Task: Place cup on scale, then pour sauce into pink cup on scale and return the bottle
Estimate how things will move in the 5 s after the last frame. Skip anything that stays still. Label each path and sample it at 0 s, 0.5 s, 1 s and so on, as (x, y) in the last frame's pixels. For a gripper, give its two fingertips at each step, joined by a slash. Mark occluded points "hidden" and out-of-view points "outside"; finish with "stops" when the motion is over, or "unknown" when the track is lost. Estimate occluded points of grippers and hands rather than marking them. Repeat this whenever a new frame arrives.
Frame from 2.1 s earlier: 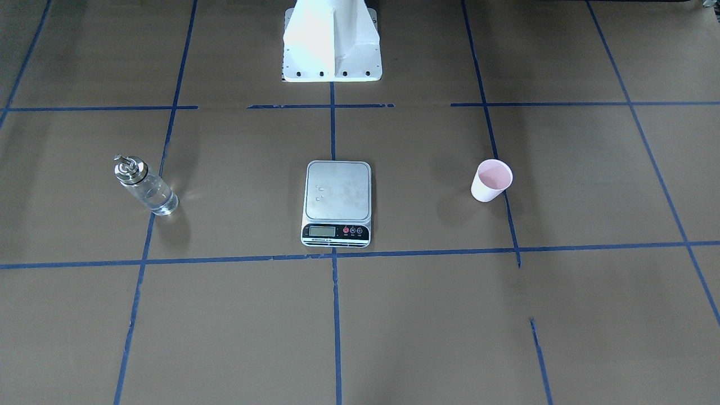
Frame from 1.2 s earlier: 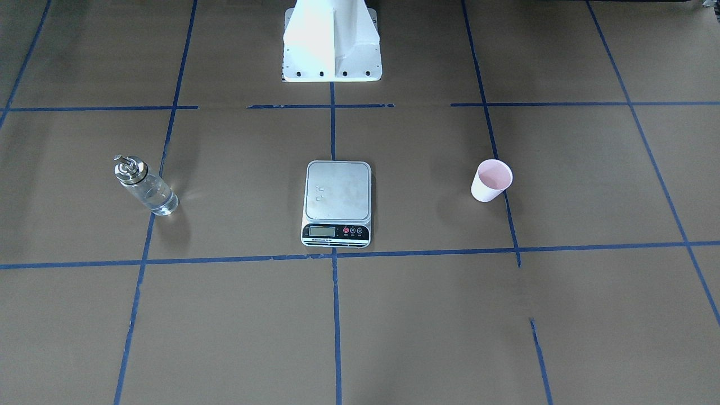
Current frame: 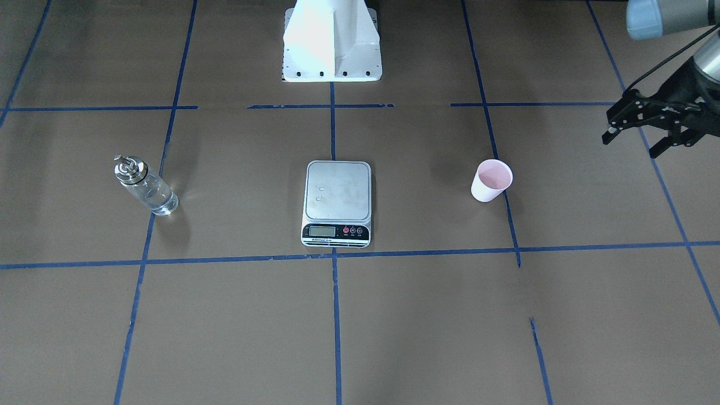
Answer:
pink cup: (491, 181) (491, 181) (491, 181) (490, 180) (490, 180) (488, 178) (469, 172) (450, 166) (430, 160) (379, 165) (349, 170)
robot's left gripper: (650, 155)/(606, 142) (581, 151)/(543, 148) (532, 164)/(496, 167) (529, 172)/(494, 176) (524, 170)/(491, 173) (511, 175)/(499, 175) (500, 176)/(499, 176) (489, 163)/(487, 164) (446, 158)/(444, 159) (397, 163)/(395, 163) (364, 162)/(363, 162)

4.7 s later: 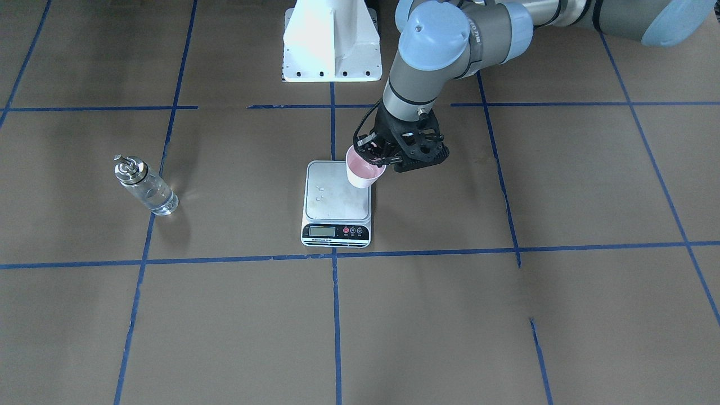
pink cup: (363, 166) (343, 172) (335, 176) stops
robot's left gripper: (382, 162)/(380, 163) (357, 163)/(355, 164) (352, 176)/(350, 177) (353, 176)/(349, 177) (366, 169)/(333, 177) (381, 152)/(339, 158) (413, 132)/(369, 134) (440, 137)/(397, 140) (454, 143)/(411, 146) (461, 147)/(419, 150) (488, 153)/(444, 153)
robot's right gripper: outside outside outside outside (22, 121)/outside (67, 110)/(19, 109) (126, 98)/(79, 97) (146, 107)/(101, 107) (168, 132)/(127, 135) (161, 144)/(119, 147) (156, 150)/(114, 152)

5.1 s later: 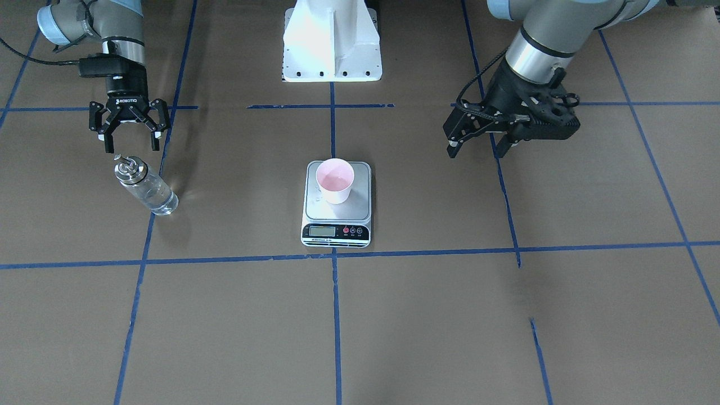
clear glass bottle with metal spout: (147, 187) (147, 187) (147, 187) (147, 187) (147, 187) (147, 187) (146, 187) (141, 184) (137, 182) (134, 179) (139, 176)
robot's left gripper: (496, 154)/(452, 154) (566, 169)/(519, 166) (625, 176)/(574, 171) (635, 177)/(583, 172) (641, 178)/(589, 174) (643, 179)/(591, 176) (647, 181)/(594, 178) (650, 180)/(597, 178) (653, 179)/(599, 176) (666, 177)/(611, 172) (674, 176)/(619, 170)
robot's right gripper: (155, 151)/(113, 153) (158, 155)/(116, 157) (170, 158)/(128, 161) (173, 171)/(130, 172) (169, 184)/(125, 184) (170, 191)/(126, 190) (168, 201)/(124, 200) (168, 206)/(133, 206) (160, 206)/(125, 208) (157, 196)/(119, 199) (161, 195)/(122, 197)

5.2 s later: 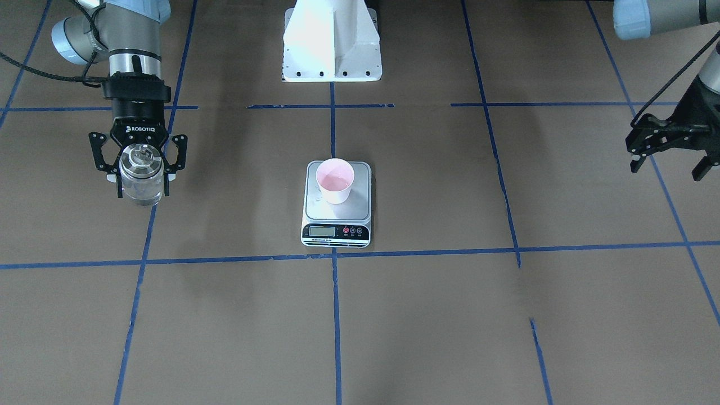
clear glass bottle with metal spout: (142, 174) (166, 173) (190, 171) (209, 173) (227, 175) (235, 175) (238, 175) (240, 174) (242, 170) stops
robot's left gripper: (694, 177)/(637, 169) outside/(693, 170) outside outside outside outside outside outside outside stops
robot's right gripper: (165, 196)/(125, 198) (178, 199)/(137, 198) (206, 195)/(169, 193) (230, 186)/(198, 181) (235, 190)/(206, 183) (245, 204)/(221, 196) (239, 204)/(223, 194) (245, 195)/(231, 184) (247, 192)/(236, 179) (244, 190)/(237, 176) (245, 190)/(240, 175)

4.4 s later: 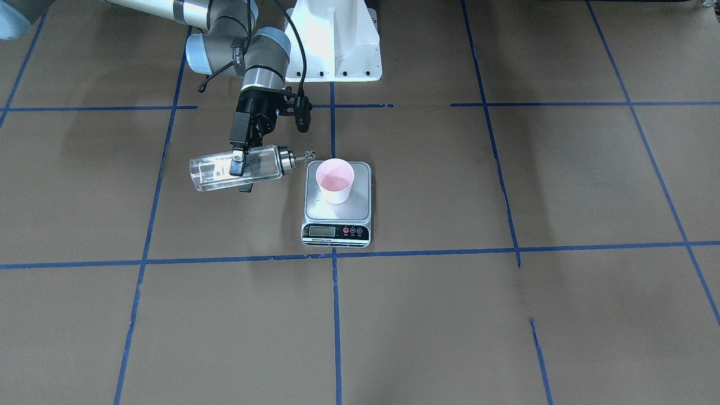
clear glass bottle with metal spout: (243, 168) (245, 167) (246, 166) (248, 165) (246, 165) (249, 165) (253, 163) (259, 160) (255, 159) (229, 159) (204, 160)
robot's right gripper: (244, 190)/(236, 176) (244, 191)/(239, 175) (247, 189)/(242, 173) (246, 189)/(243, 173) (245, 189)/(241, 173) (247, 188)/(242, 172) (253, 189)/(243, 174) (264, 189)/(245, 177) (275, 179)/(247, 173) (266, 175)/(233, 173) (220, 183)/(184, 180)

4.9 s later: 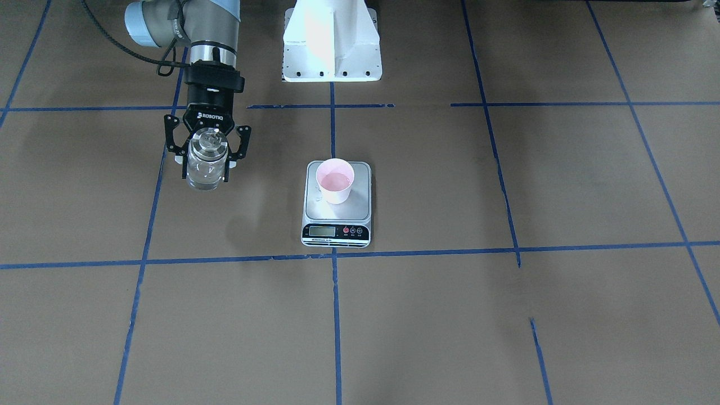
clear glass bottle with metal spout: (207, 159) (180, 169) (154, 179) (134, 187) stops
robot's right gripper: (224, 182)/(188, 179) (190, 194)/(154, 189) (168, 202)/(135, 196) (145, 211)/(113, 203) (136, 220)/(107, 215) (138, 219)/(108, 214) (147, 211)/(117, 207) stops

